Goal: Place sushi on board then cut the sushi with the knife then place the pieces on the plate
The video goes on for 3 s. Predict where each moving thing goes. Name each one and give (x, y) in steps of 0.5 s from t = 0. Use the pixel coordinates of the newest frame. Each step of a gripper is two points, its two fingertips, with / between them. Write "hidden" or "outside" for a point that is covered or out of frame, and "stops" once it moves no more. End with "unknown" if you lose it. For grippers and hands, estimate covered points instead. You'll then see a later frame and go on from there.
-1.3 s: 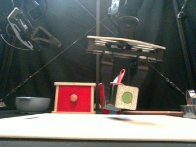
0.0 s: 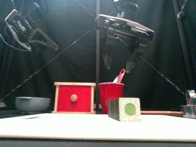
left gripper: (58, 48)/(56, 50) (58, 48)/(56, 49) (58, 48)/(56, 50) (59, 50)/(57, 52) (58, 52)/(56, 54) (56, 55)/(54, 57) (55, 56)/(54, 58)
right gripper: (108, 69)/(128, 72) (116, 53)/(127, 59) (121, 59)/(128, 66) (120, 68)/(127, 74) (117, 71)/(125, 76) (116, 72)/(122, 77) (115, 74)/(121, 77)

